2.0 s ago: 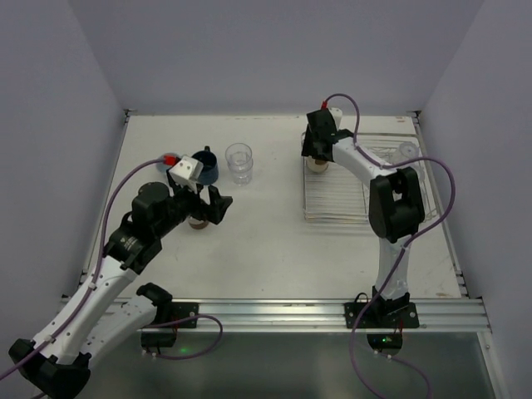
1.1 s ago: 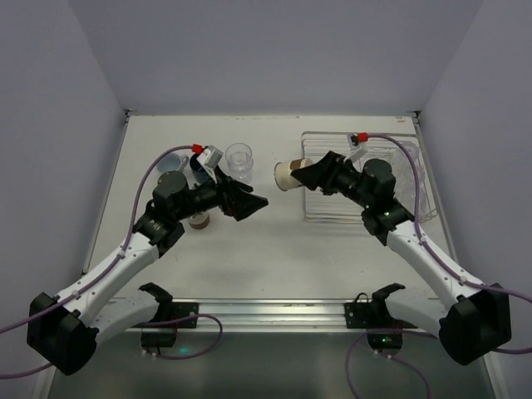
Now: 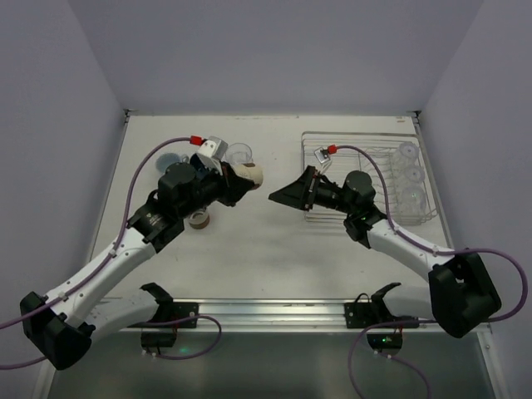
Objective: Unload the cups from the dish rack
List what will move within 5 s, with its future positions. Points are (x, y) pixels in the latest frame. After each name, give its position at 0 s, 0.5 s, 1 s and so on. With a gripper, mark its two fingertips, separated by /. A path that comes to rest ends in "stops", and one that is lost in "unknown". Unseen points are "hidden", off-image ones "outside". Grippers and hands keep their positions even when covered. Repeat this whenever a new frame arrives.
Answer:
cream cup with brown band: (245, 176) hidden (195, 207) stops
robot's left gripper: (252, 182)/(253, 182) (207, 196)/(208, 196) (200, 203)/(202, 203) (202, 207)/(204, 208) (197, 205)/(211, 208) (195, 172)/(225, 179) (222, 196)/(243, 214) (217, 202)/(238, 224) stops
robot's right gripper: (270, 196)/(274, 199) (281, 204)/(294, 201) (284, 206)/(300, 203) (284, 207)/(300, 203) (284, 207)/(300, 204) (296, 198)/(314, 198) (370, 171)/(392, 186) (402, 179)/(428, 195) (400, 191)/(426, 203) (404, 191)/(424, 201) (411, 171)/(432, 184)

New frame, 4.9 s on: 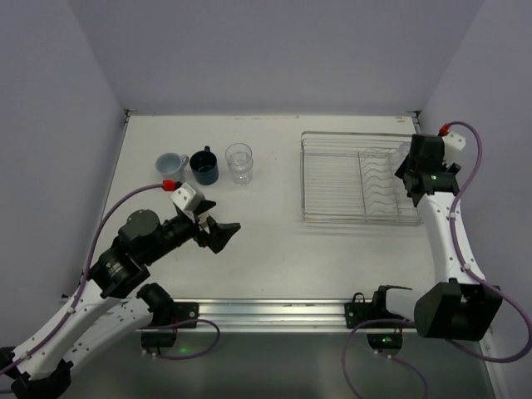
clear plastic tumbler: hidden (382, 185) (303, 185) (277, 188) (257, 186) hidden hidden (234, 212) stops
robot's left gripper: (217, 203)/(240, 224) (231, 202)/(252, 221) (269, 199)/(280, 209) (274, 197)/(278, 200) (259, 192)/(260, 192) (250, 207)/(251, 207) (243, 214)/(246, 215) (235, 204)/(258, 213) (227, 179)/(255, 194) (216, 200)/(241, 219) (212, 198)/(238, 217)
robot's right gripper: (412, 173)/(432, 186) (372, 167)/(392, 178) (307, 183)/(316, 186) (283, 190)/(288, 191) (274, 200)/(285, 202) (300, 200)/(321, 200) (306, 200)/(329, 201) (324, 191)/(348, 196) (369, 176)/(387, 187) (404, 167)/(424, 186) (403, 165)/(423, 183)

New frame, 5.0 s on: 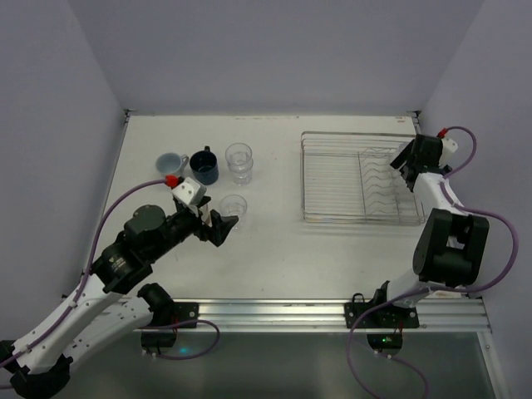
clear plastic tumbler: hidden hidden hidden (392, 170) (327, 178) (292, 188) (274, 189) hidden (233, 201) (232, 205) (230, 205)
robot's left gripper: (212, 198)/(237, 217) (212, 198)/(237, 215) (212, 197)/(237, 215) (224, 200)/(247, 218) (265, 194)/(278, 208) (291, 200)/(296, 206) (281, 197)/(282, 198) (240, 195)/(242, 196) (237, 201)/(239, 202) (237, 206)/(240, 208) (234, 203)/(245, 210)
robot's right gripper: (402, 165)/(423, 183) (401, 168)/(421, 183) (405, 170)/(421, 183) (406, 155)/(421, 171) (326, 168)/(334, 173) (295, 187)/(297, 192) (285, 191)/(289, 197) (296, 200)/(311, 203) (310, 197)/(330, 200) (313, 195)/(335, 199) (316, 192)/(338, 197)

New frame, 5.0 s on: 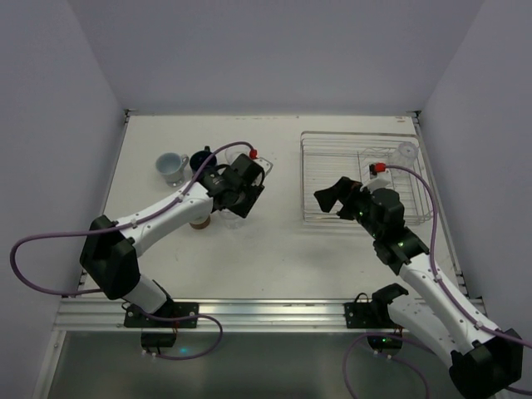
clear plastic tumbler: (404, 157) (404, 157) (404, 157) (404, 157) (402, 157) (405, 141) (359, 155) (310, 181) (285, 181) (258, 172) (234, 180)
robot's left gripper: (234, 203)/(245, 210) (213, 168)/(244, 181) (205, 188)/(233, 204) (209, 188)/(237, 205) (210, 188)/(238, 205) (214, 189)/(241, 206) (238, 185)/(260, 203) (275, 188)/(291, 198) (291, 186)/(295, 189) (276, 182)/(277, 183) (239, 174)/(241, 174)
robot's right gripper: (316, 192)/(338, 197) (354, 164)/(376, 177) (395, 141)/(416, 156) (397, 145)/(419, 156) (399, 146)/(417, 155) (408, 134)/(427, 144) (355, 145)/(370, 154) (314, 172)/(318, 175) (296, 179)/(297, 183) (287, 188)/(290, 193) (290, 198)/(302, 199)

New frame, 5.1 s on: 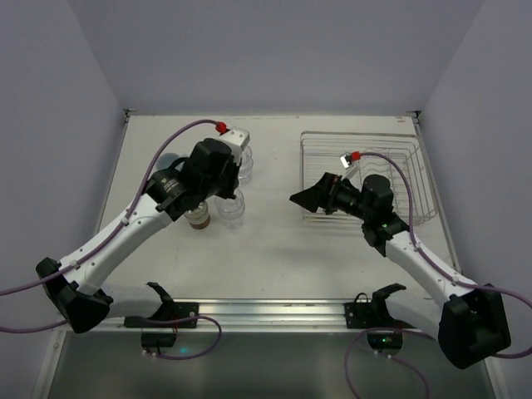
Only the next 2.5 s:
clear plastic tumbler: (230, 183) (230, 189) (230, 196) stops
robot's left gripper: (235, 182)/(237, 183) (233, 191)/(234, 191) (236, 195)/(238, 196) (238, 201)/(242, 203) (224, 186)/(252, 201) (176, 152)/(211, 162)
robot's right gripper: (291, 197)/(304, 197) (292, 198)/(307, 198) (293, 197)/(308, 198) (293, 198)/(308, 198) (296, 197)/(312, 197) (350, 179)/(370, 174)

